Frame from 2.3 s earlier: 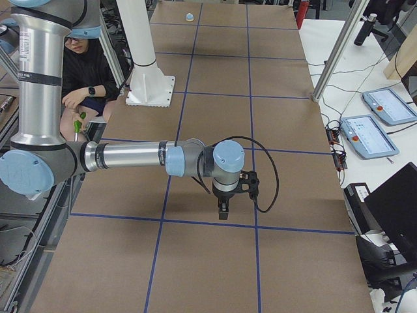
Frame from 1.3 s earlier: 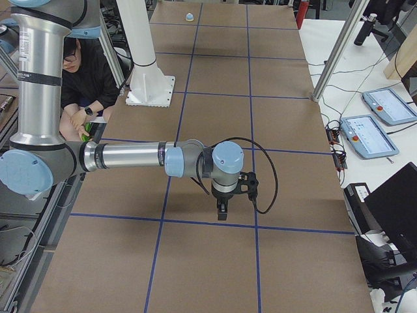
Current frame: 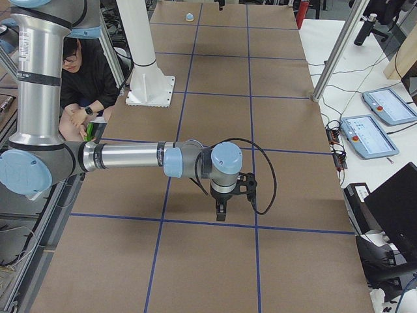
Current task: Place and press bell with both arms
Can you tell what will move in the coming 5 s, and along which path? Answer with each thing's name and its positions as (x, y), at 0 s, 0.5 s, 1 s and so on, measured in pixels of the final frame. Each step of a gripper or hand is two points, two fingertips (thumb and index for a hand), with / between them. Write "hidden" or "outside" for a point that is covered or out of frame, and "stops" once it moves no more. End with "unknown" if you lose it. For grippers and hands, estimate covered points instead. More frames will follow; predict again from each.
robot's left gripper: (215, 1)/(220, 9) (202, 9)/(211, 18) (191, 13)/(202, 18) (186, 17)/(197, 19) (184, 16)/(195, 16) (184, 16)/(195, 17) (184, 15)/(195, 16) (184, 15)/(194, 16) (184, 15)/(193, 16) (184, 13)/(192, 14) outside/(190, 0)
robot's right gripper: (220, 193)/(220, 216) (221, 192)/(221, 215) (222, 191)/(223, 214) (223, 189)/(225, 211) (223, 185)/(225, 208) (222, 186)/(224, 208) stops

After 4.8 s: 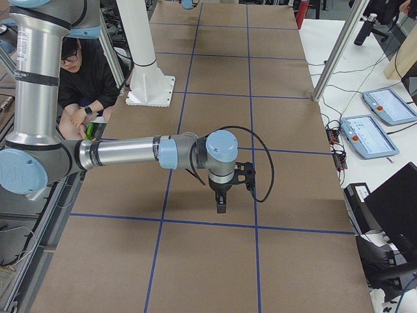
small blue and white bell: hidden hidden hidden hidden (243, 22) (246, 34) (249, 46) (251, 55) hidden hidden hidden
robot's left gripper: (184, 3)/(191, 4) outside (191, 3)/(198, 7) (217, 7)/(224, 12) (239, 12)/(244, 18) (253, 20)/(256, 27) (257, 36)/(258, 41) (253, 59)/(253, 64) (252, 76)/(251, 81) (250, 86)/(248, 92) (251, 91)/(250, 97)
robot's right gripper: (220, 186)/(221, 209) (219, 187)/(221, 209) (219, 187)/(221, 209) (219, 188)/(220, 210) (219, 189)/(220, 212) (219, 189)/(219, 212) (220, 188)/(221, 210) (230, 181)/(232, 203) (252, 146)/(255, 165) (257, 117)/(259, 134) (257, 110)/(258, 126)

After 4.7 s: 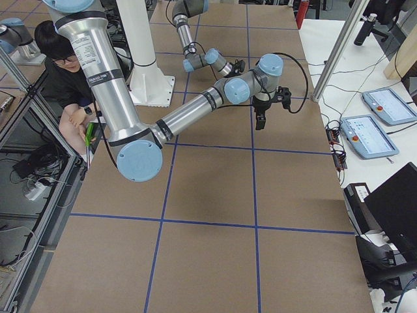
hand on the right: (70, 118)/(74, 126) (70, 118)/(74, 126) (70, 118)/(74, 126) (70, 118)/(74, 126) (70, 118)/(74, 126) (70, 118)/(74, 126) (70, 118)/(74, 126) (70, 118)/(74, 126) (68, 116)/(69, 123) (65, 114)/(63, 120) (63, 111)/(57, 116)
robot's left gripper: (250, 88)/(249, 94) (251, 91)/(250, 98) (252, 89)/(250, 98) (259, 82)/(257, 91) (268, 67)/(267, 76) (266, 52)/(265, 60) (262, 41)/(261, 49) (261, 37)/(261, 45) stops
robot's right gripper: (257, 113)/(258, 129) (257, 110)/(259, 125) (257, 109)/(259, 124) (256, 107)/(256, 112) (253, 101)/(253, 101) (249, 91)/(249, 91) (250, 84)/(250, 84) (249, 86)/(249, 86) (248, 90)/(248, 90) stops

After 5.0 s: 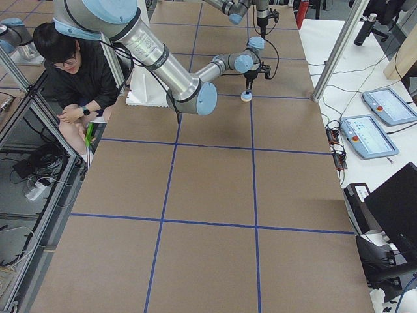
hand on the right: (63, 112)/(57, 117) (65, 95)/(59, 100) (67, 91)/(60, 94) (67, 92)/(61, 95) (68, 93)/(62, 96) outside (70, 93)/(64, 96) (74, 91)/(68, 96) (80, 88)/(75, 96) (82, 93)/(78, 103) (76, 111)/(77, 119)
robot's left gripper: (262, 35)/(262, 43) (262, 35)/(262, 42) (260, 29)/(260, 37) (253, 17)/(251, 25) outside/(241, 5) outside outside outside outside stops
robot's right gripper: (247, 94)/(247, 94) (250, 87)/(250, 87) (249, 91)/(248, 95) (247, 110)/(249, 122) (241, 143)/(245, 159) (230, 172)/(233, 192) (223, 193)/(223, 214) (218, 198)/(218, 221) (219, 197)/(219, 219) (222, 192)/(222, 214) (223, 191)/(221, 213)

